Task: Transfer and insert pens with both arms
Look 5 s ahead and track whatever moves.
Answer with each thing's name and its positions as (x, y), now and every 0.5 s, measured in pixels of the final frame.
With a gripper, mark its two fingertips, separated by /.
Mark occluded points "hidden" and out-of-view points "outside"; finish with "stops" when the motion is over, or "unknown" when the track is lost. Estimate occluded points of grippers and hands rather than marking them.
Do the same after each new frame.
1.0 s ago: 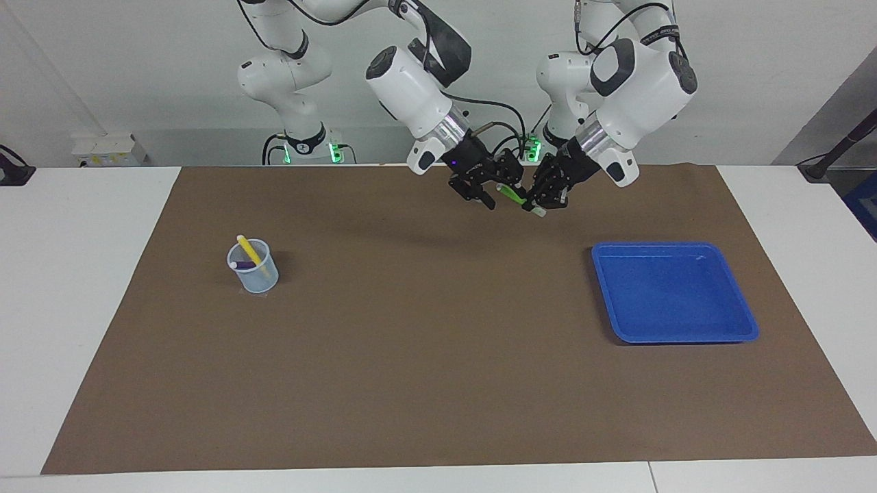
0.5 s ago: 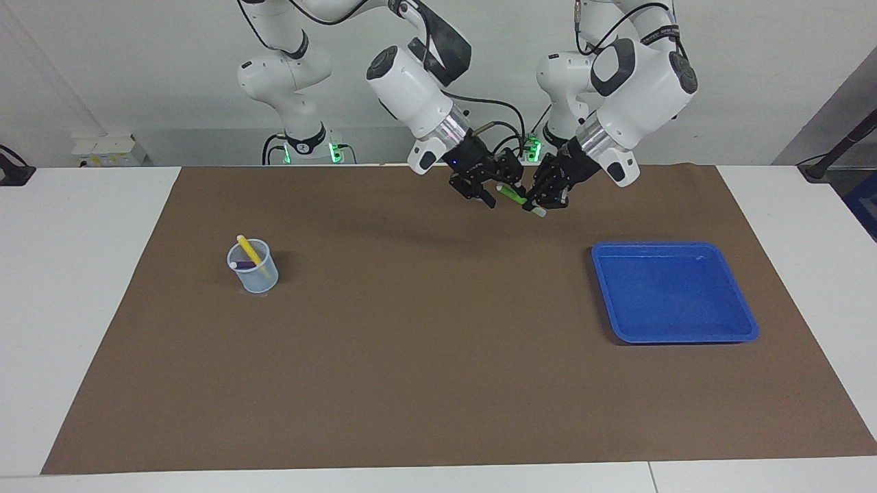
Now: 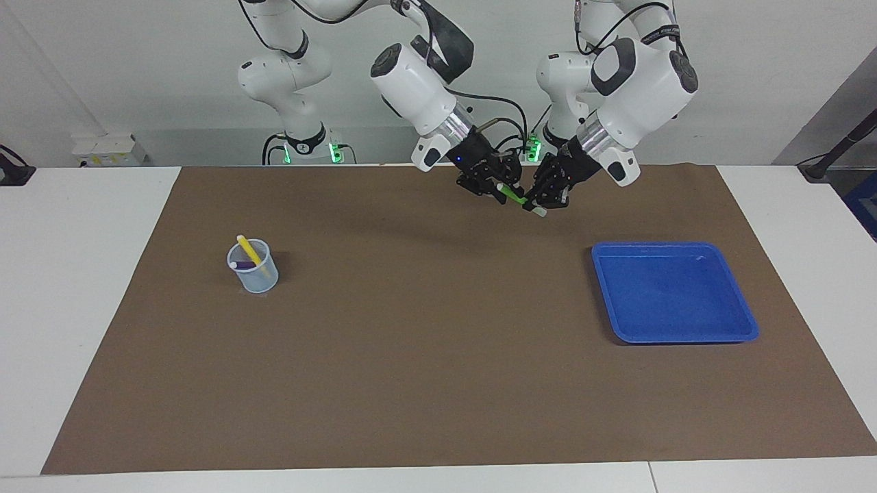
green pen: (521, 200) (521, 200) (513, 205) (442, 227) (376, 241) (319, 251) (262, 261) (256, 265) stops
robot's left gripper: (527, 209)/(526, 203) (526, 209)/(525, 203) (528, 213)/(526, 197) (535, 217)/(533, 187) (591, 215)/(607, 198) (650, 207)/(679, 197) (669, 201)/(701, 191) (677, 192)/(709, 182) (698, 175)/(730, 165) (674, 175)/(711, 168) (657, 179)/(697, 173)
robot's right gripper: (504, 202)/(524, 195) (511, 200)/(519, 197) (507, 204)/(514, 201) (442, 227)/(449, 224) (348, 233)/(356, 228) (257, 239)/(264, 233) (244, 252)/(251, 246) (235, 257)/(256, 239) (214, 257)/(253, 232) (201, 213)/(248, 191) (208, 212)/(256, 193)

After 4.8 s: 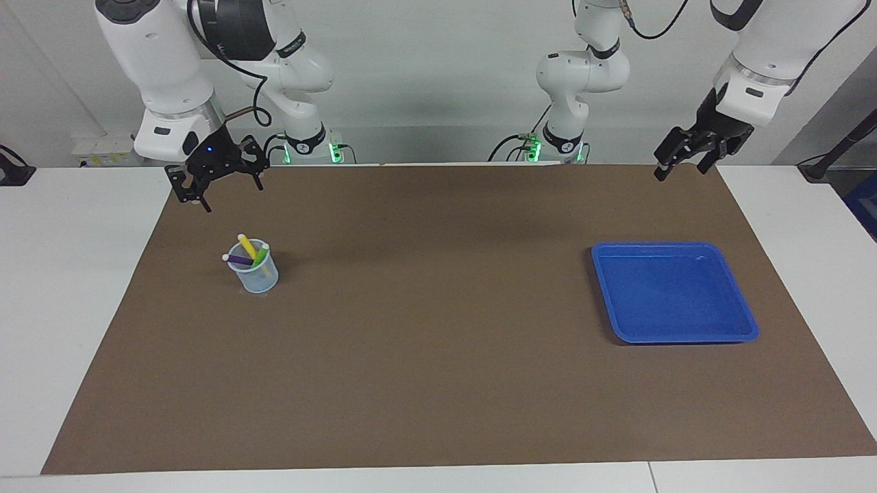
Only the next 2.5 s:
robot's right gripper: (210, 209)/(258, 189) (202, 214)/(251, 196) (201, 212)/(250, 194) (202, 212)/(251, 194) (176, 211)/(227, 196) (178, 210)/(229, 194)

